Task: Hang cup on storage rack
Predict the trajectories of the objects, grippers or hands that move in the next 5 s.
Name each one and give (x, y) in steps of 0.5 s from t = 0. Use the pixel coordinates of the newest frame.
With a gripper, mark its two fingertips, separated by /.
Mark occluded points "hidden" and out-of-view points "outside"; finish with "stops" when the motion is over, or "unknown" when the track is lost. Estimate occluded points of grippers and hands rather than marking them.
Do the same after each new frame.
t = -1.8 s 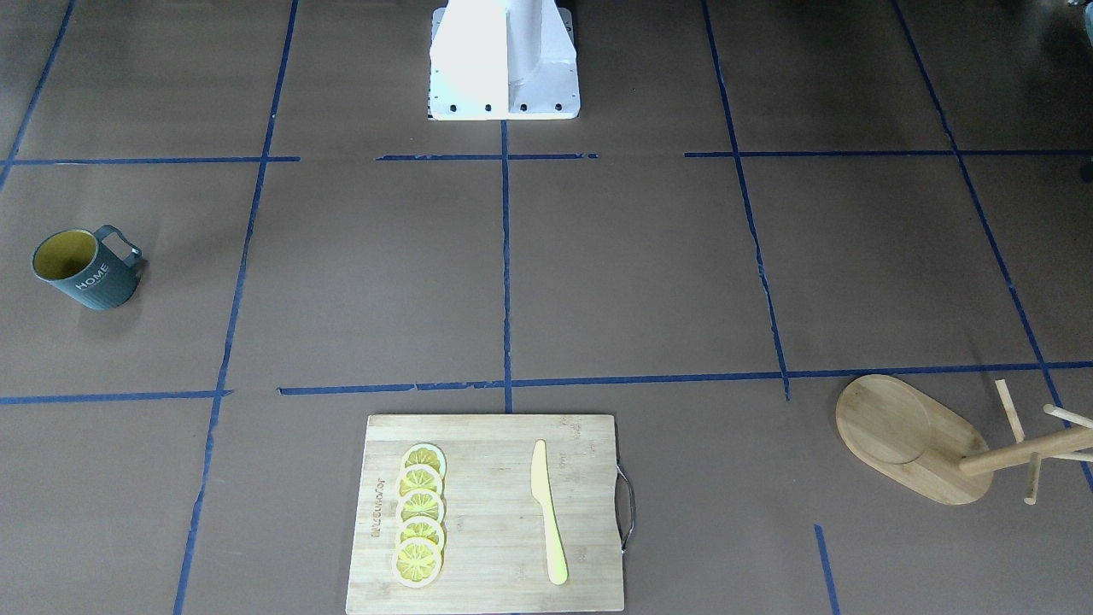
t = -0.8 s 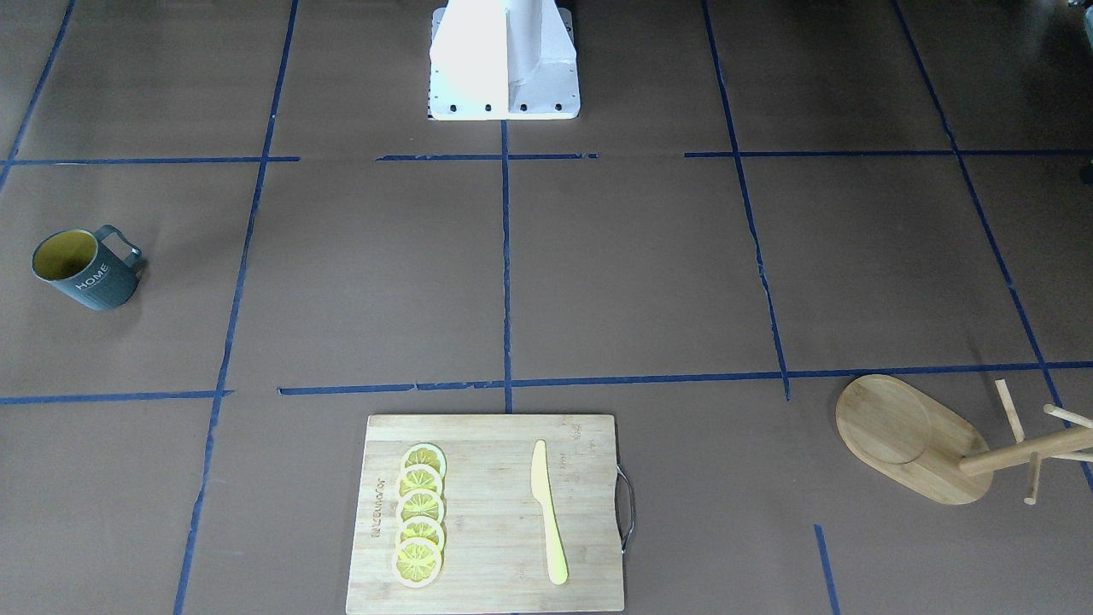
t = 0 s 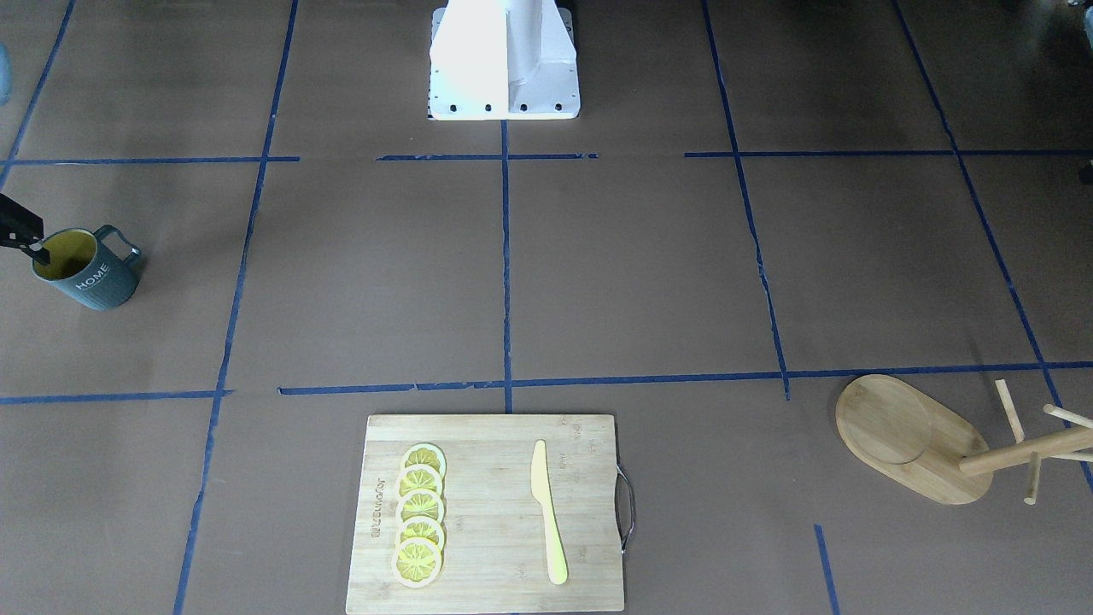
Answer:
blue mug with yellow interior: (87, 268) (87, 268) (88, 268) (90, 267) (110, 266) (215, 257) (320, 253) (417, 253) (515, 253) stops
robot's right gripper: (41, 258)/outside (64, 253)/outside (79, 260)/(17, 280) (64, 274)/(51, 278) (76, 274)/(72, 275) (169, 267)/(165, 268) (326, 244)/(323, 244) (446, 249)/(443, 249) (489, 246)/(486, 246) (486, 249)/(483, 249) (485, 254)/(468, 253)

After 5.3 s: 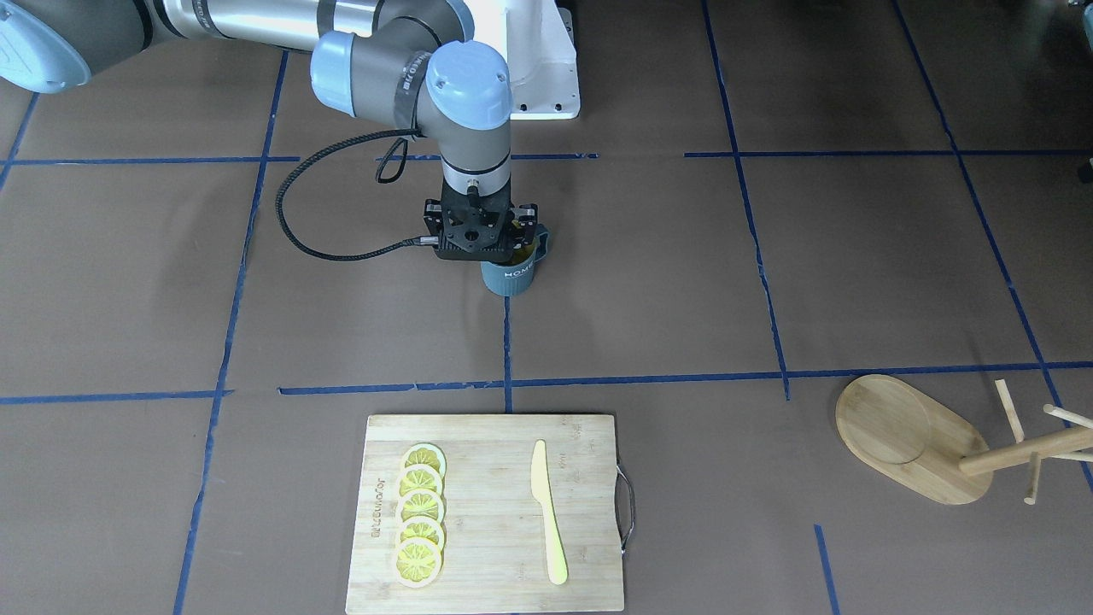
robot's left gripper: outside/(1086, 176) outside/(1086, 175) outside/(1086, 173) outside/(1089, 179) outside/(1091, 188) outside/(1048, 189) (941, 233)/(884, 191) (745, 249)/(697, 204) (608, 236)/(568, 194) (567, 248)/(528, 209) (558, 264)/(519, 227)
robot's right gripper: (500, 250)/(457, 249) (481, 248)/(415, 250) (314, 294)/(239, 305) (77, 311)/outside outside outside stops

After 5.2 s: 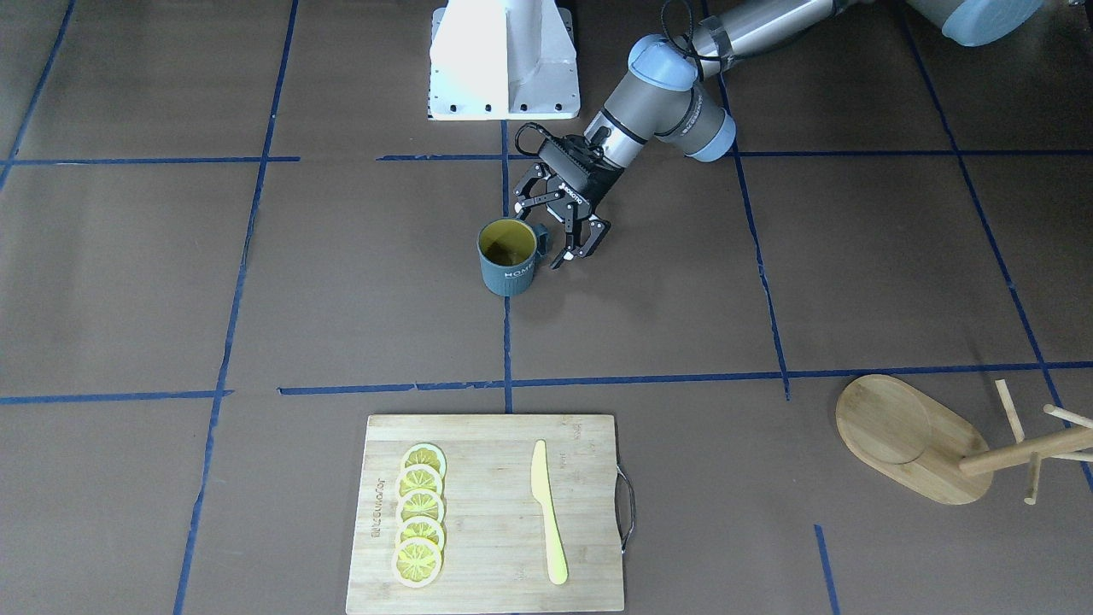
blue mug with yellow interior: (511, 256) (504, 251) (497, 245) (508, 257) (536, 287) (585, 323) (680, 349) (793, 369) (895, 385) (945, 380) (988, 378)
robot's left gripper: (552, 266)/(514, 230) (538, 263)/(519, 245) (526, 253)/(517, 244) (516, 240)/(506, 231) (540, 268)/(529, 260) (573, 295)/(564, 290) (652, 314)/(650, 314) (766, 325)/(773, 329) (877, 344)/(891, 350) (946, 345)/(964, 352) (973, 333)/(991, 340)

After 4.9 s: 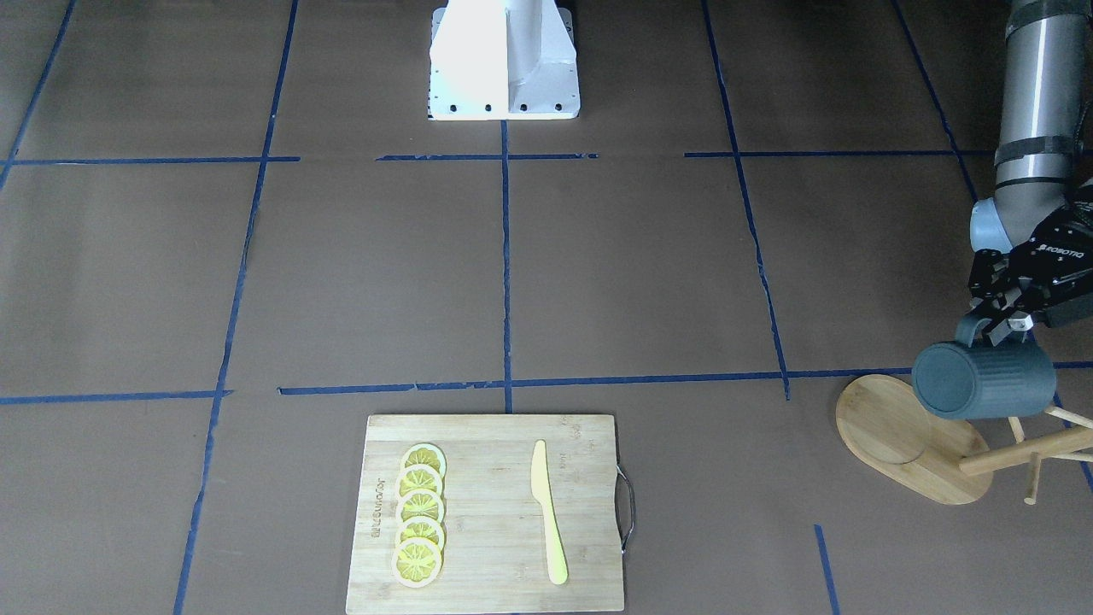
blue mug with yellow interior: (984, 376) (1004, 385) (1021, 393) (1029, 399) (1034, 408) (1039, 417) (1042, 424) stops
robot's left gripper: (965, 333)/(984, 340) (995, 339)/(1015, 346) (997, 348)/(1018, 355) (1007, 356)/(1027, 363) (1016, 361)/(1036, 368) (1007, 356)/(1052, 373) (997, 341)/(1083, 373) (993, 321)/(1059, 343) (1022, 299)/(1046, 298) (1043, 303)/(1033, 284) (1069, 317)/(1039, 292)

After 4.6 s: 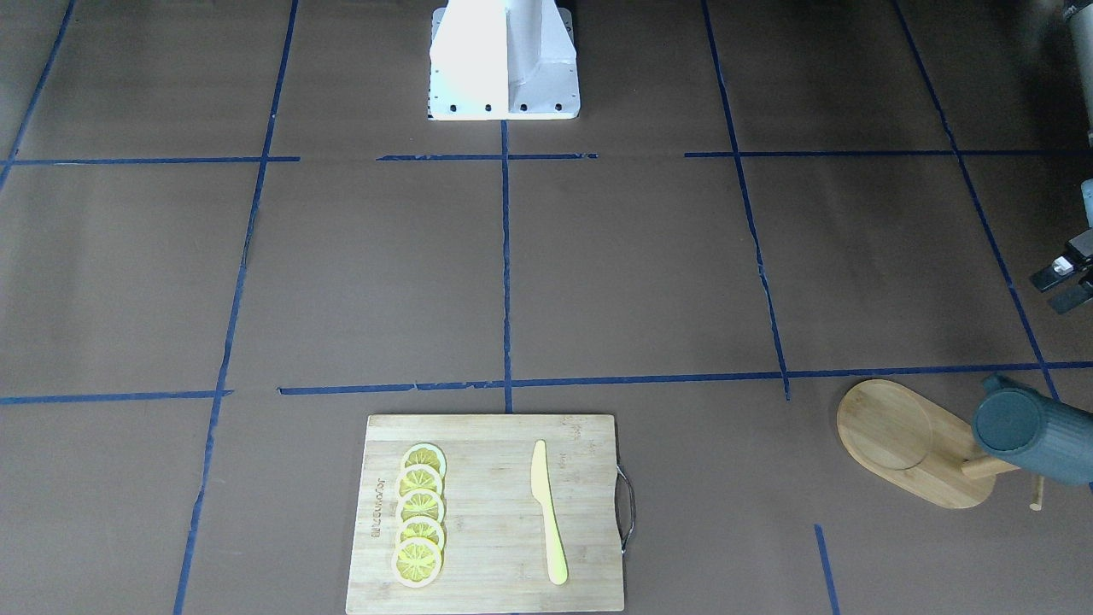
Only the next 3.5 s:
robot's left gripper: (1050, 307)/(1034, 286) (1072, 320)/(1040, 294) outside/(1070, 329) outside outside outside outside outside

